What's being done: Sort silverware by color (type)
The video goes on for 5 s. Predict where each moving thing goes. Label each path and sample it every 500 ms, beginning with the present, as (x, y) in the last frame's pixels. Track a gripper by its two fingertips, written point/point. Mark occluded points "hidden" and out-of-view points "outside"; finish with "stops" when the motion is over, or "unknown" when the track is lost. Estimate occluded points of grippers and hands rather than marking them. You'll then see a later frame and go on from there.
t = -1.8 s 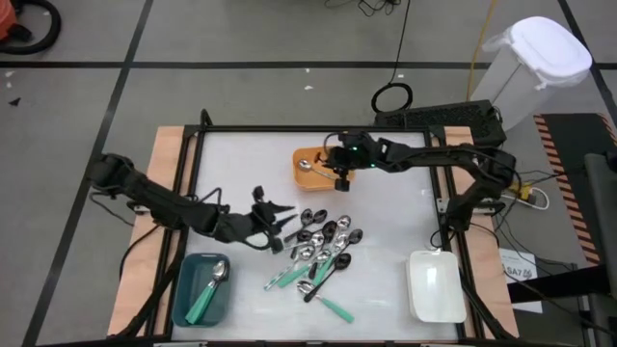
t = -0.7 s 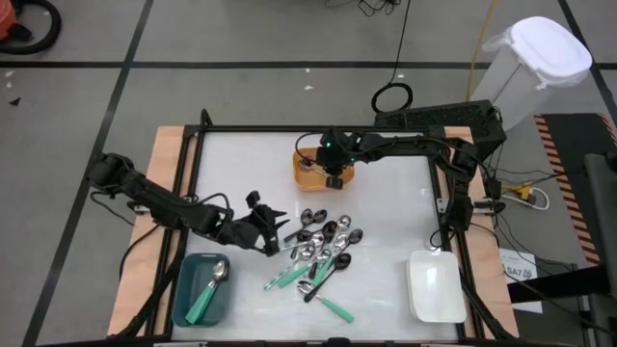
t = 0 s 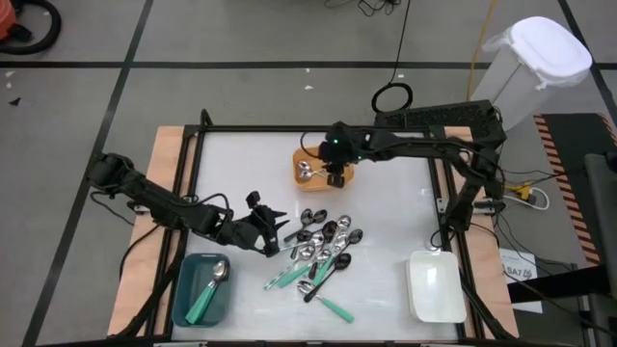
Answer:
robot's left gripper: (287, 214)/(290, 221) (286, 214)/(288, 220) (284, 217)/(287, 223) (288, 224)/(291, 230) (300, 224)/(303, 229) (306, 221)/(308, 227) (310, 223)/(312, 229) (309, 224)/(311, 229) (310, 223)/(311, 229) (307, 217)/(308, 223) (307, 218)/(308, 224)
robot's right gripper: (321, 166)/(322, 160) (334, 211)/(333, 203) (339, 247)/(337, 240) (343, 258)/(340, 251) stops

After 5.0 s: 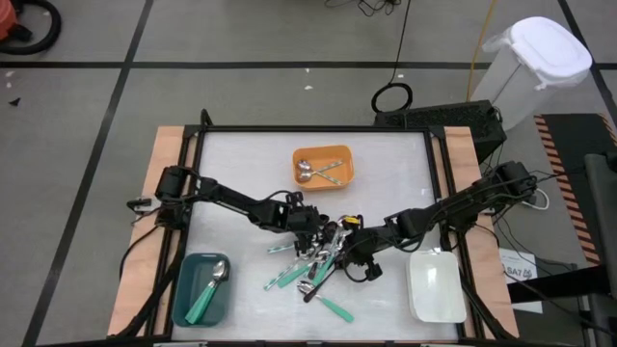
black spoon: (309, 228) hidden hidden hidden hidden hidden (329, 234) (332, 226) (334, 230) (340, 233) (341, 236)
robot's left gripper: (307, 218)/(308, 224) (307, 223)/(307, 223) (311, 224)/(311, 225) (313, 225)/(313, 225) (312, 227)/(312, 227) (324, 235)/(325, 235) (341, 235)/(341, 235) (329, 228)/(329, 228) (334, 235)/(334, 236) (339, 236)/(339, 236) (340, 237)/(340, 238)
robot's right gripper: (342, 259)/(339, 251) (342, 259)/(339, 251) (342, 259)/(339, 251) (350, 250)/(348, 243) (336, 250)/(335, 243) (351, 242)/(350, 234) (340, 262)/(339, 253) (328, 255)/(328, 246) (325, 261)/(324, 252) (326, 268)/(323, 255) (324, 260)/(323, 257)

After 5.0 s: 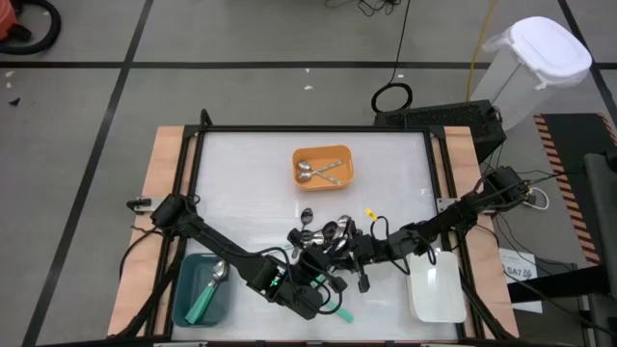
black spoon: (341, 236) (342, 237) (335, 245) (330, 251) hidden hidden hidden hidden (326, 243) stops
robot's left gripper: (340, 237)/(340, 238) (342, 239)/(342, 239) (337, 251)/(337, 251) (324, 247)/(324, 247) (311, 242)/(311, 242) (312, 243)/(312, 243) stops
robot's right gripper: (324, 260)/(323, 257) (323, 259)/(322, 252) (331, 254)/(331, 251) (334, 253)/(334, 250) (324, 250)/(325, 243) (327, 247)/(327, 243) (330, 249)/(330, 247) (336, 249)/(336, 246) (337, 243)/(337, 242) (343, 244)/(343, 244) (342, 246)/(342, 244)

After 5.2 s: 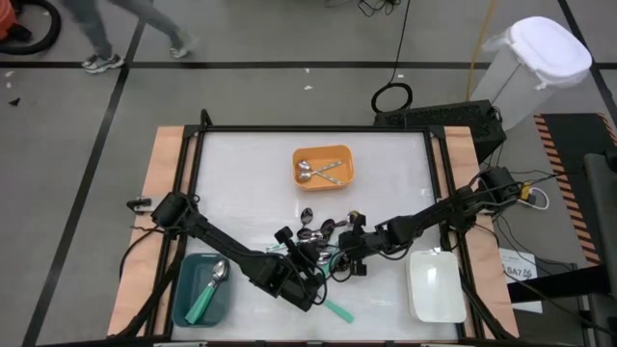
black spoon: (326, 243) (326, 243) (328, 243) (332, 244) (350, 248) (362, 263) (364, 282) (366, 286) (371, 288) (381, 293) (392, 299)
robot's left gripper: (317, 242)/(317, 242) (317, 241)/(317, 241) (318, 241)/(318, 241) (318, 241)/(318, 241) (318, 243)/(318, 243) (321, 247)/(324, 253) (337, 269)/(339, 277) (363, 277)/(364, 287) (359, 275)/(361, 284) (369, 285)/(370, 294) (383, 287)/(383, 297)
robot's right gripper: (339, 247)/(339, 244) (331, 248)/(332, 242) (331, 246)/(331, 239) (332, 244)/(332, 243) (349, 248)/(349, 247) (360, 264)/(360, 263) (357, 284)/(357, 284) (357, 288)/(356, 287) (361, 286)/(360, 285) (377, 292)/(377, 291) (390, 302)/(390, 301)

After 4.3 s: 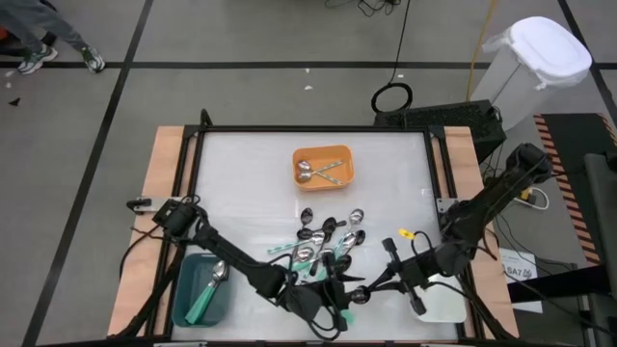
black spoon: (377, 290) (387, 296) (398, 302) (395, 306) (386, 302) (384, 300) (384, 300) (368, 273) (355, 251) (355, 247) (357, 242)
robot's left gripper: (365, 279)/(367, 288) (379, 290)/(380, 301) (385, 287)/(385, 298) (385, 291)/(385, 302) (386, 288)/(386, 299) (385, 290)/(385, 299) (385, 296)/(385, 297) (374, 262)/(375, 262) (360, 245)/(360, 245) stops
robot's right gripper: (370, 289)/(369, 289) (384, 297)/(384, 296) (394, 306)/(393, 305) (385, 309)/(384, 309) (376, 304)/(376, 303) (373, 301)/(373, 300) (372, 300)/(371, 298) (373, 274)/(373, 261) (368, 257)/(370, 245) (357, 250)/(362, 233) (354, 247)/(358, 235)

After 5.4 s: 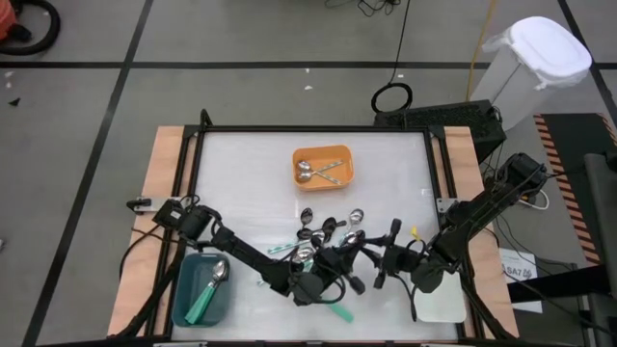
black spoon: (359, 241) (372, 242) (382, 248) (403, 264) (430, 280) hidden hidden hidden hidden hidden hidden
robot's left gripper: (360, 242)/(361, 243) (362, 248)/(366, 254) (352, 265)/(356, 272) (346, 265)/(350, 272) (346, 263)/(350, 270) (346, 263)/(350, 270) (346, 263)/(350, 270) (345, 263)/(349, 270) (345, 261)/(349, 268) (344, 261)/(348, 268) (340, 263)/(343, 270)
robot's right gripper: (355, 244)/(356, 239) (365, 240)/(365, 240) (383, 249)/(383, 249) (427, 258)/(427, 257) (467, 273)/(467, 272) (460, 277)/(460, 277) (453, 275)/(452, 273) (449, 273)/(443, 265) (445, 275)/(439, 264) (398, 273)/(395, 264) (367, 295)/(365, 285)

